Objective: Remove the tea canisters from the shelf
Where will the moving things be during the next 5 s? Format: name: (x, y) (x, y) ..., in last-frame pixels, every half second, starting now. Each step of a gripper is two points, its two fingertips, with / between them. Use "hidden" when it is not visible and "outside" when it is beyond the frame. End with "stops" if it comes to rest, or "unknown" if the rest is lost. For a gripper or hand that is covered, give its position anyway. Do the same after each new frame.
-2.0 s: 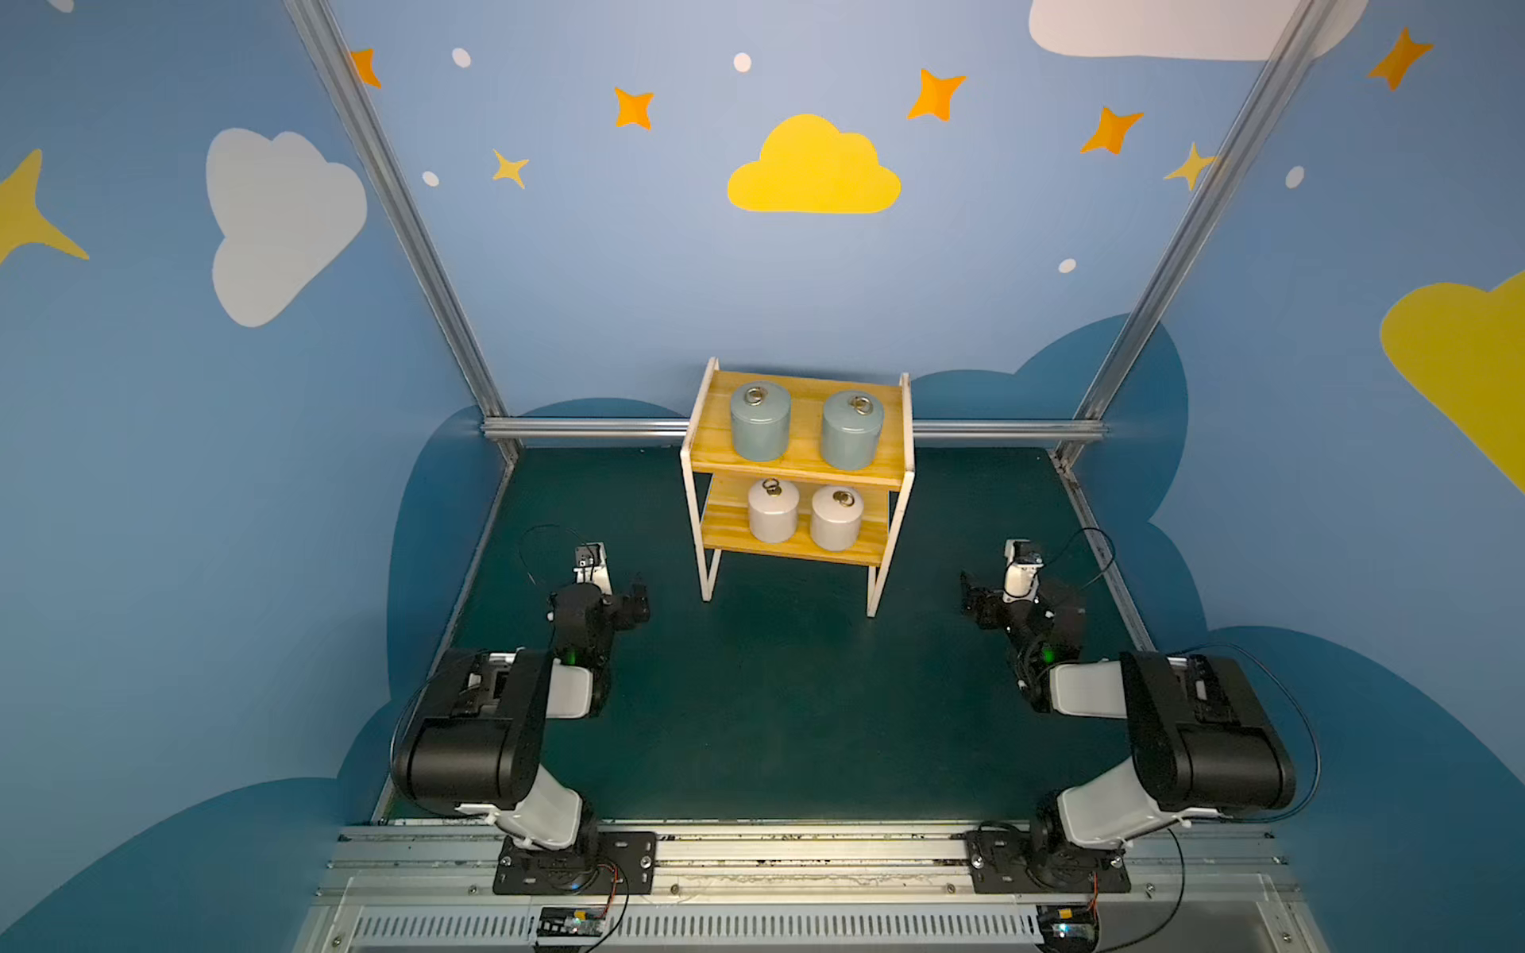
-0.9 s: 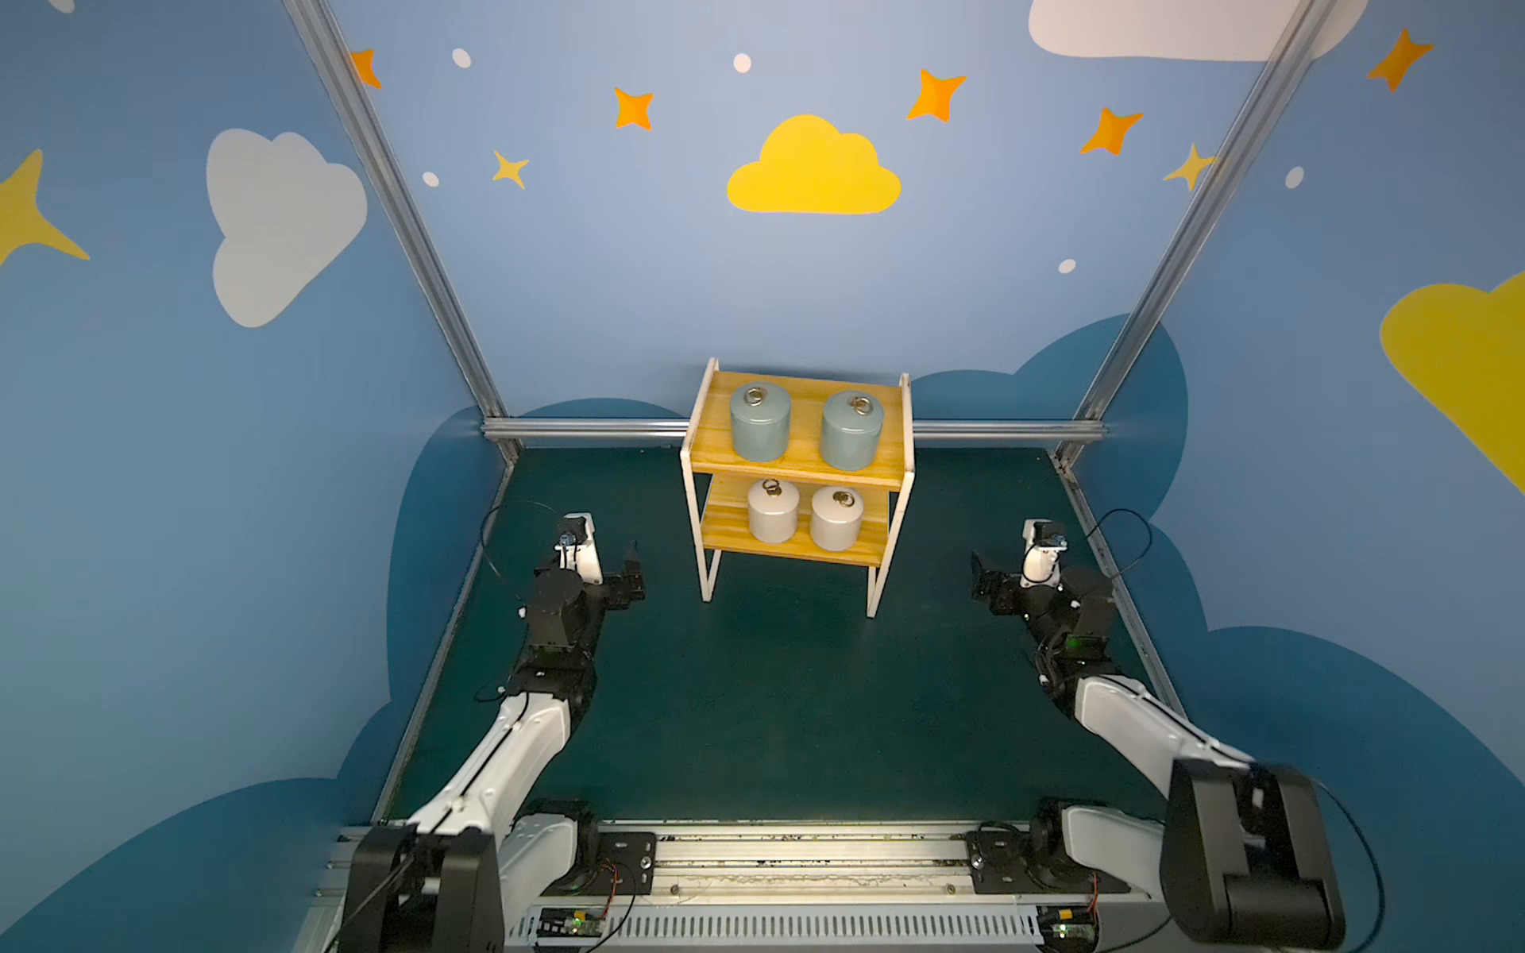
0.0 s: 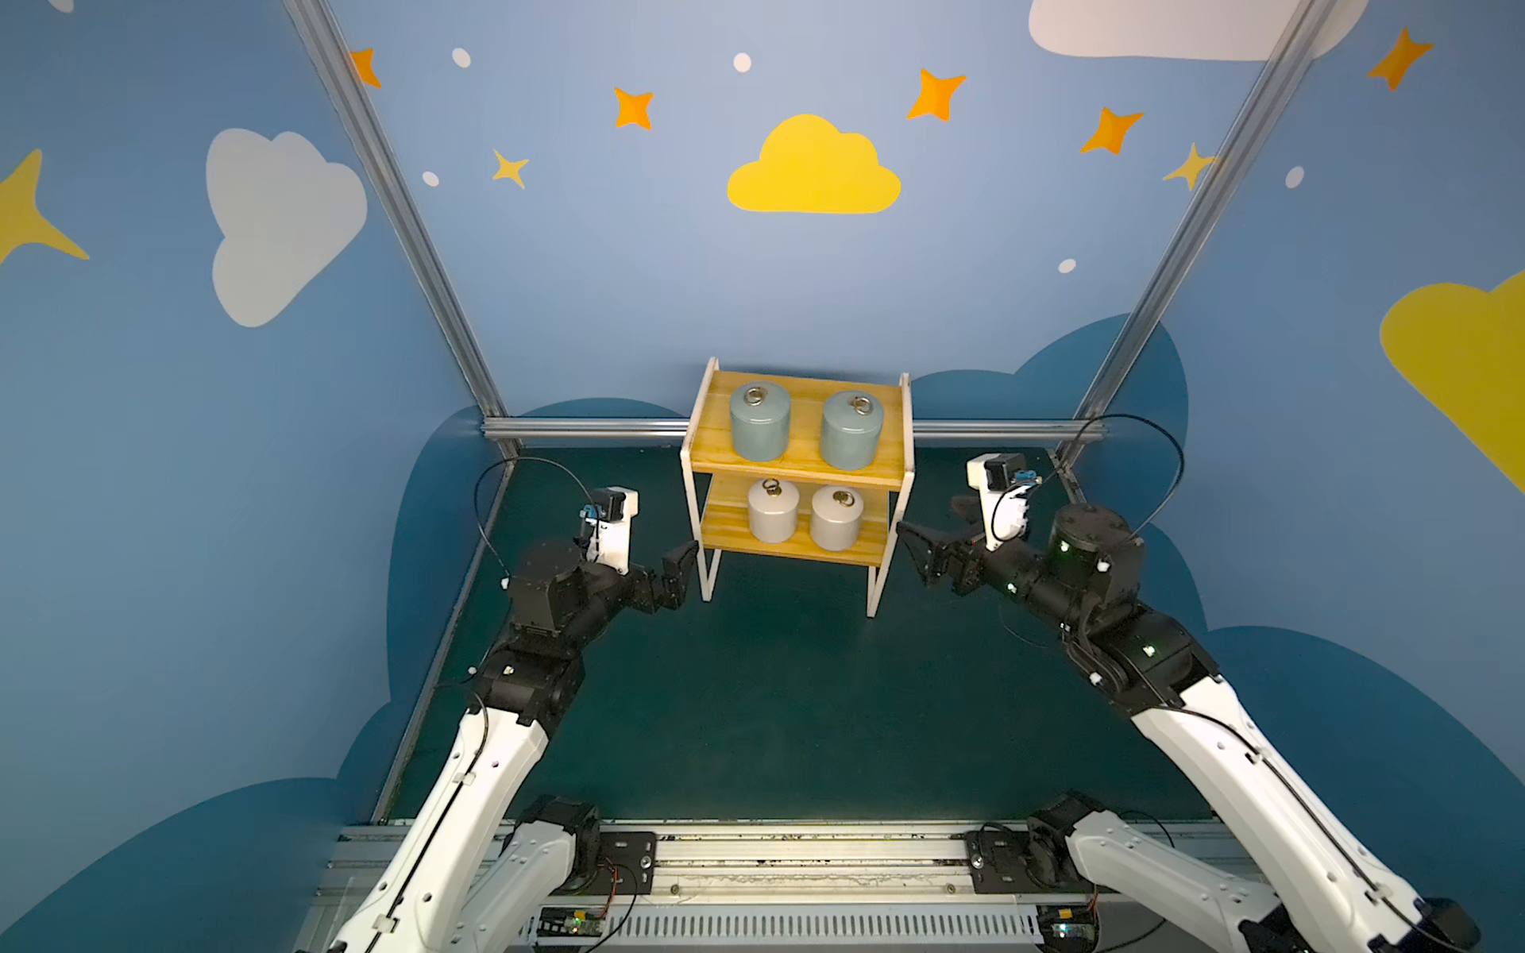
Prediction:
blue-grey tea canister: (851, 429) (851, 429) (851, 429) (851, 429) (851, 429) (851, 429) (853, 426) (853, 427) (852, 435) (873, 485) (893, 555)
right gripper: (896, 524)/(939, 517) (855, 476)/(901, 467) (832, 450)/(879, 438) (829, 442)/(877, 426) (824, 434)/(872, 415) (818, 432)/(868, 407) (822, 429)/(867, 407) (822, 430)/(867, 408) (821, 439)/(866, 415) (841, 488)/(889, 466) (860, 560)/(908, 536)

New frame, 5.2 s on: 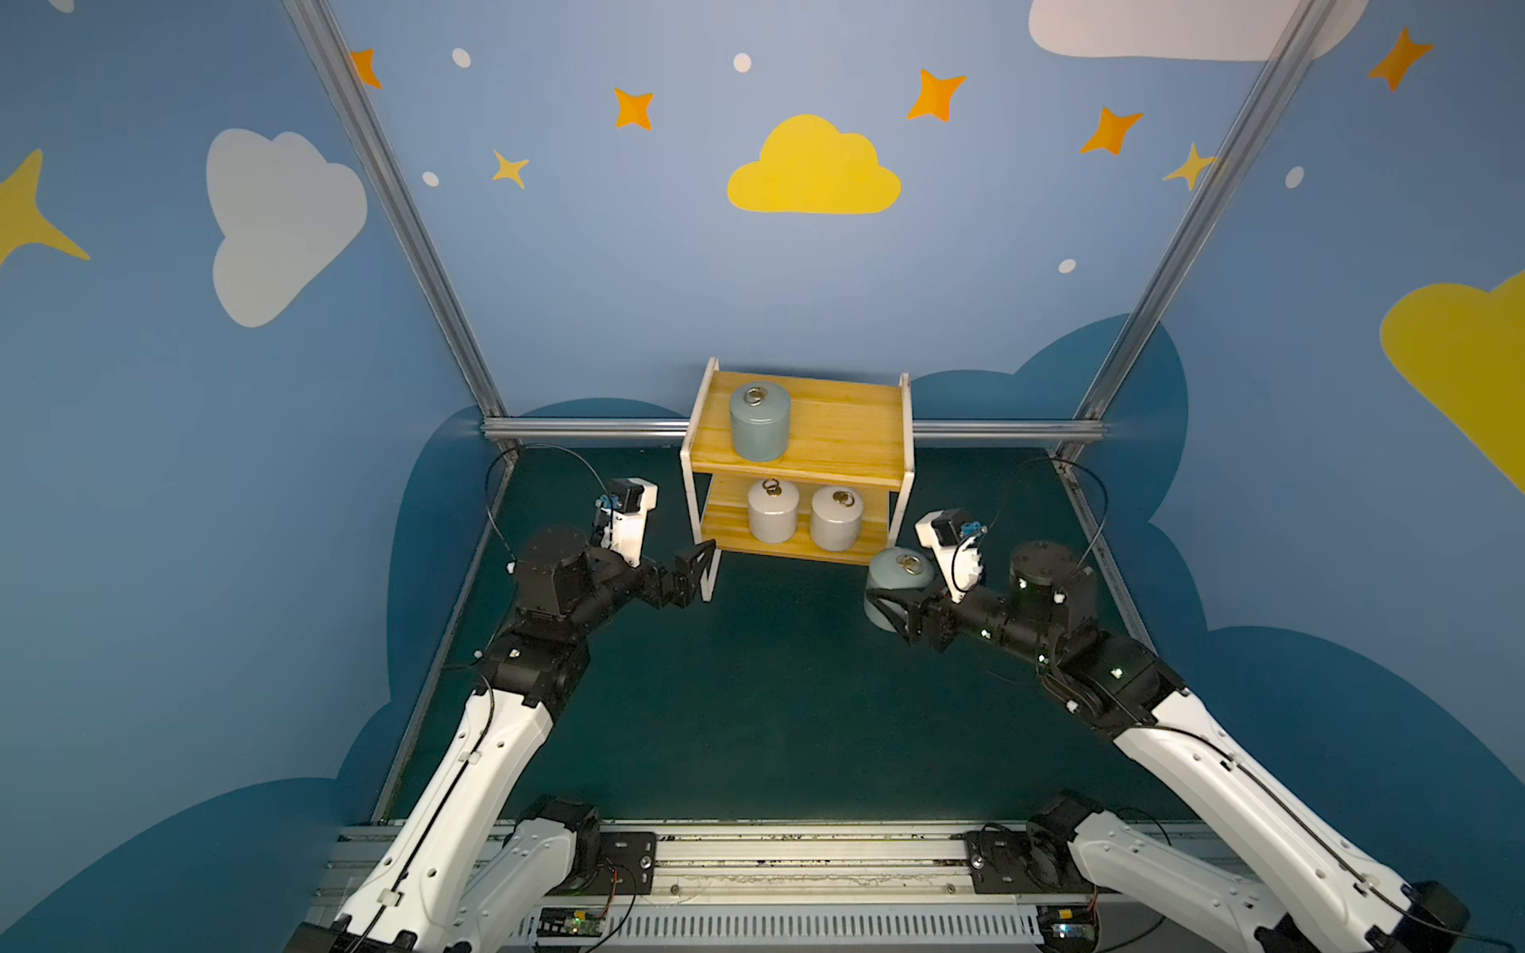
blue-grey tea canister: (901, 588) (892, 649) (895, 692) (895, 705) (890, 705) (891, 708) (895, 710) (896, 711) stops
right gripper: (867, 596)/(915, 569) (862, 658)/(905, 633) (869, 705)/(905, 678) (872, 720)/(905, 691) (866, 720)/(899, 691) (865, 721)/(900, 692) (871, 723)/(905, 695) stops

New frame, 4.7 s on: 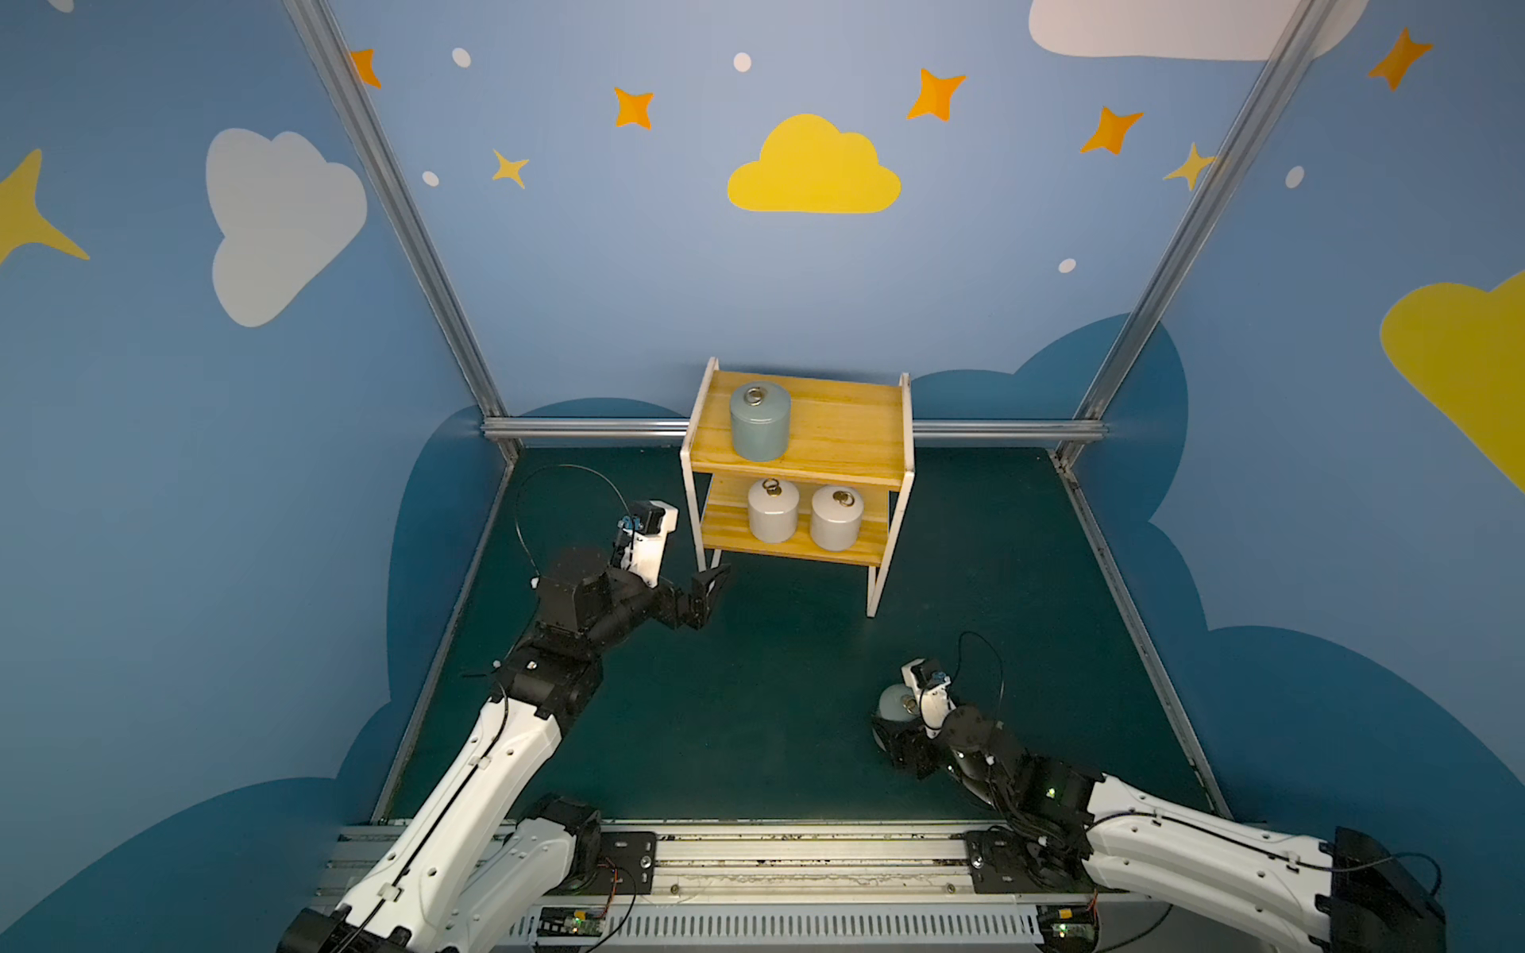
left gripper: (729, 567)/(691, 555) (729, 567)/(691, 557) (729, 568)/(691, 559) (731, 568)/(692, 557) (736, 528)/(696, 518) (751, 469)/(707, 459) (769, 433)/(722, 421) (780, 421)/(730, 407) (786, 416)/(736, 400) (792, 415)/(742, 395) (796, 417)/(748, 396)
right gripper: (870, 729)/(913, 700) (868, 729)/(911, 697) (863, 723)/(906, 691) (859, 697)/(902, 671) (866, 647)/(911, 630) (883, 610)/(926, 596) (886, 601)/(929, 587) stops

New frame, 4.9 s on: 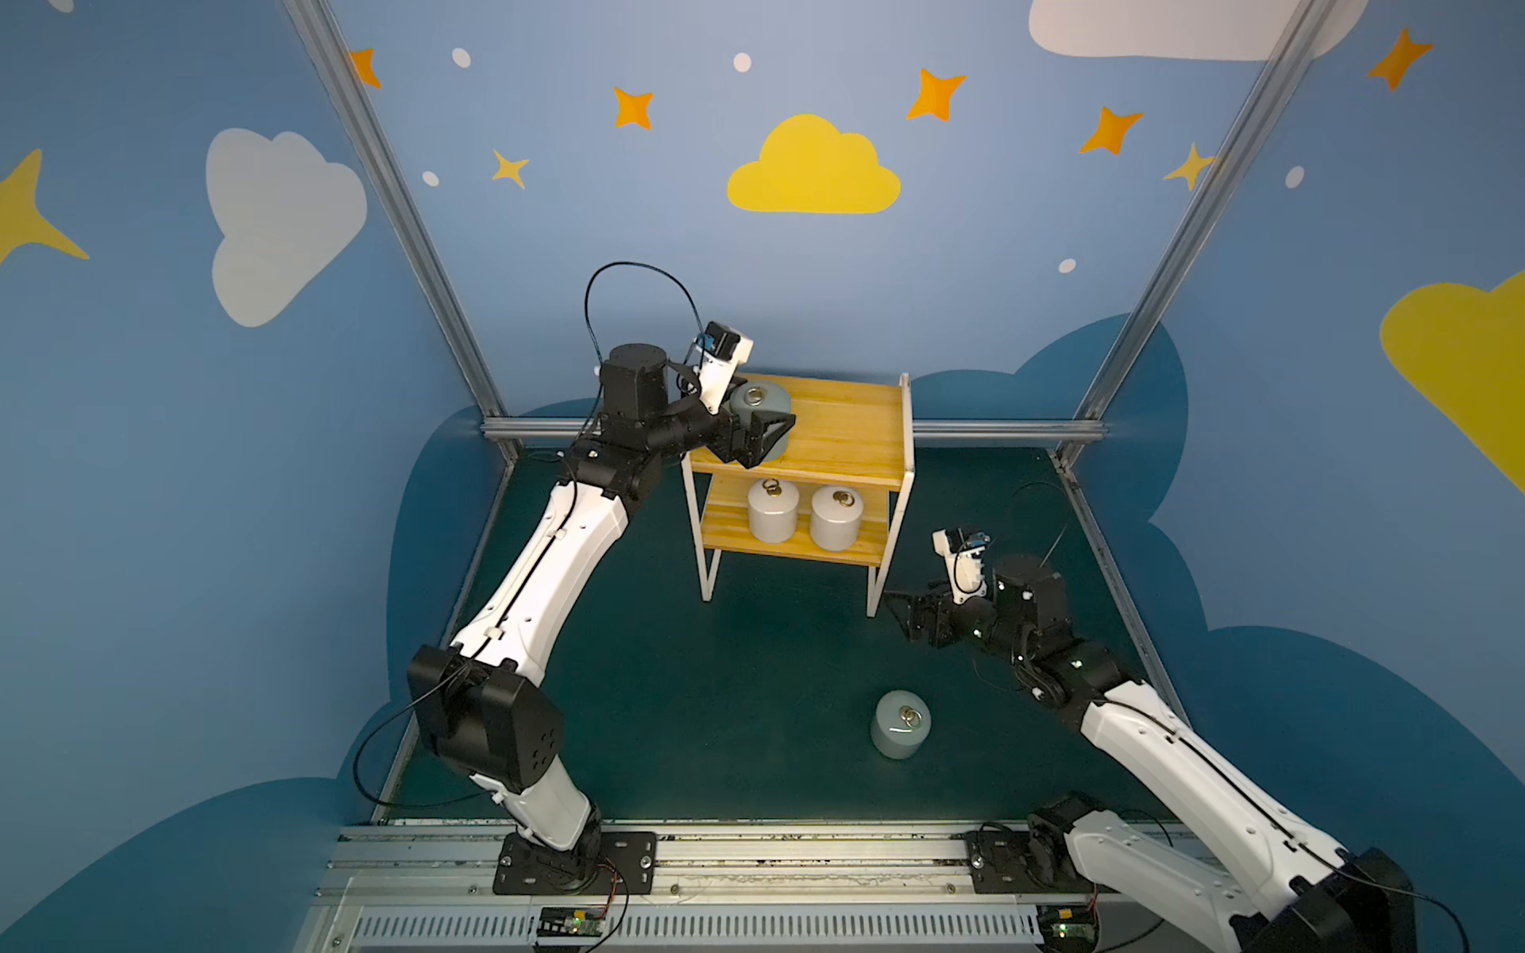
blue-grey tea canister: (760, 422) (760, 422) (760, 422) (776, 456) (788, 529) (803, 627) (825, 700) (846, 722) stops
left gripper: (796, 417)/(748, 395) (798, 417)/(751, 398) (798, 417)/(751, 398) (815, 454)/(768, 429) (827, 533)/(782, 503) (836, 636)/(798, 605) (850, 712)/(818, 681) (867, 736)/(839, 705) stops

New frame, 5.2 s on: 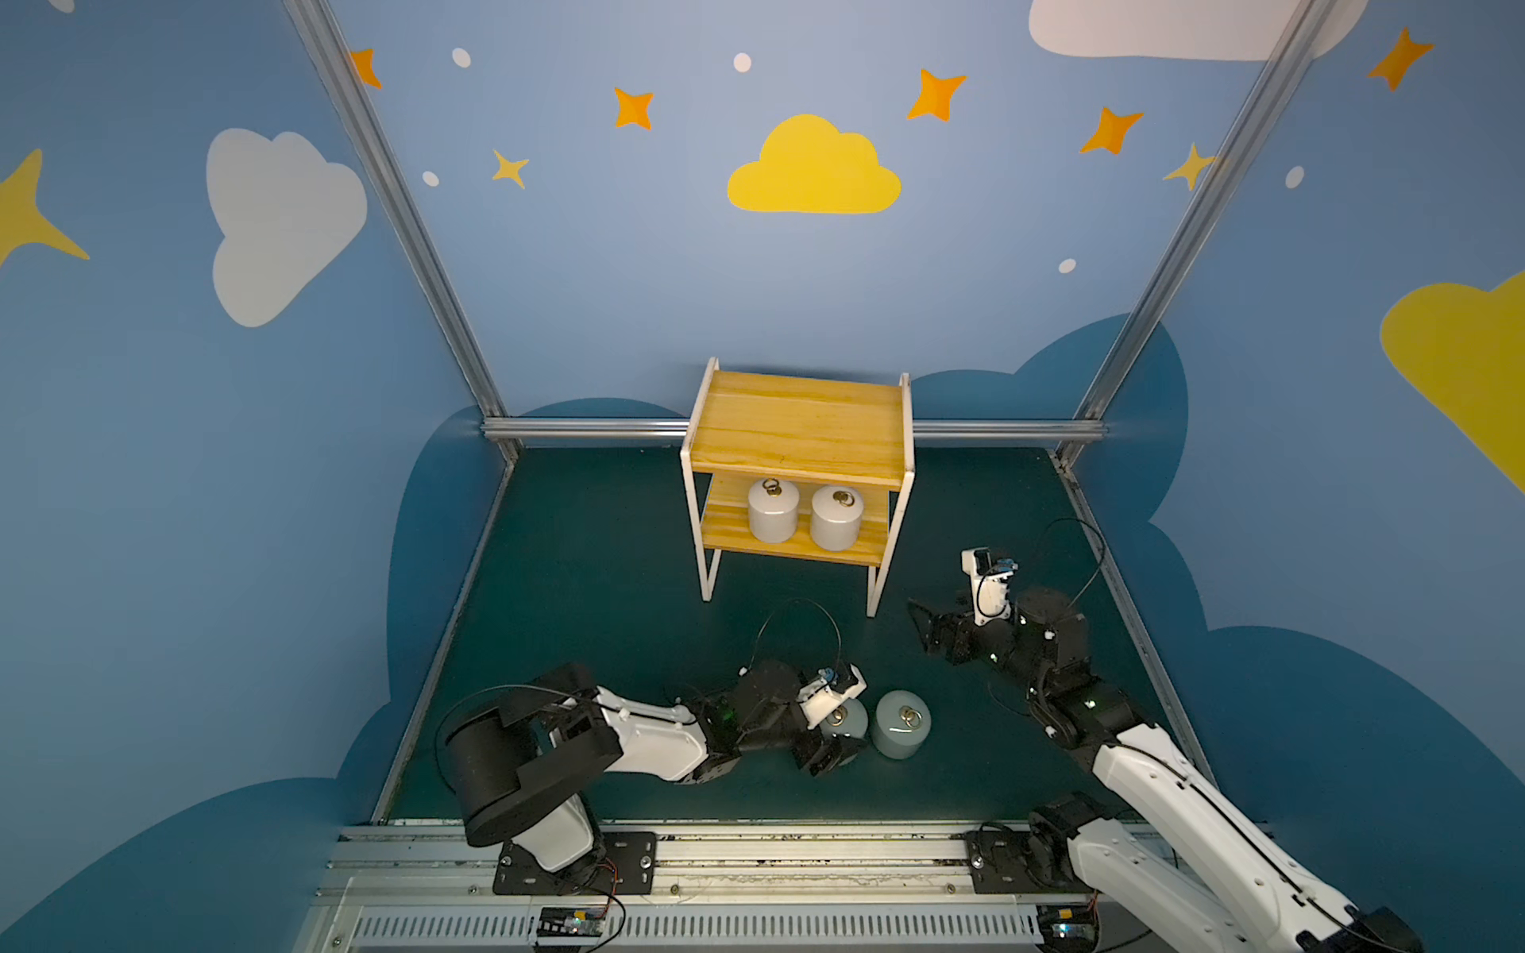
left gripper: (860, 746)/(834, 710) (856, 752)/(837, 706) (853, 758)/(839, 703) (854, 756)/(839, 702) (858, 745)/(842, 694) (839, 704)/(809, 664) (785, 636)/(741, 613) (781, 583)/(731, 570) (790, 556)/(740, 546) (797, 540)/(745, 531) (802, 530)/(748, 523)
right gripper: (908, 603)/(948, 593) (908, 605)/(948, 595) (908, 608)/(948, 596) (908, 608)/(948, 596) (908, 608)/(948, 596) (894, 627)/(934, 612) (860, 665)/(898, 641) (836, 647)/(874, 624) (832, 631)/(874, 614) (838, 621)/(881, 606) (845, 617)/(888, 601)

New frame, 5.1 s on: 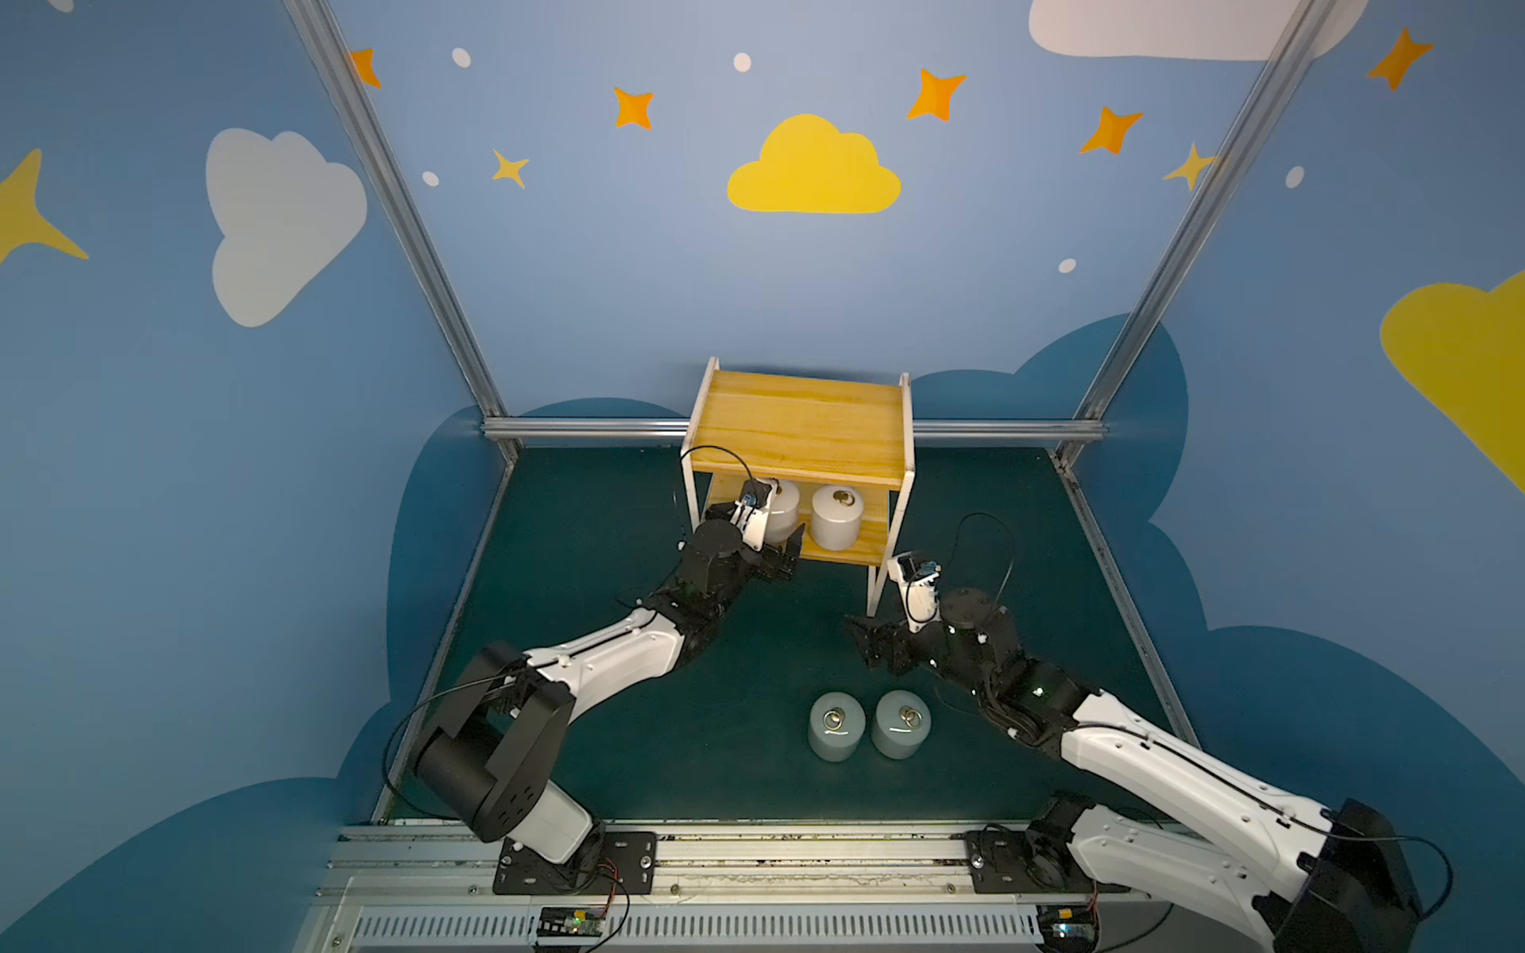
white tea canister: (772, 510) (772, 510) (773, 510) (777, 510) (772, 512) (765, 536) (758, 610) (760, 669) (764, 697) (771, 718) (776, 720)
left gripper: (803, 529)/(748, 522) (803, 524)/(748, 517) (805, 519)/(751, 512) (803, 515)/(753, 510) (798, 517)/(748, 512) (791, 541)/(741, 534) (784, 622)/(736, 603) (782, 686)/(739, 660) (784, 715)/(746, 684) (788, 737)/(756, 702) (792, 739)/(761, 703)
right gripper: (846, 617)/(889, 600) (846, 615)/(891, 600) (848, 615)/(891, 600) (848, 617)/(891, 600) (848, 619)/(893, 603) (853, 619)/(898, 603) (879, 610)/(922, 598) stops

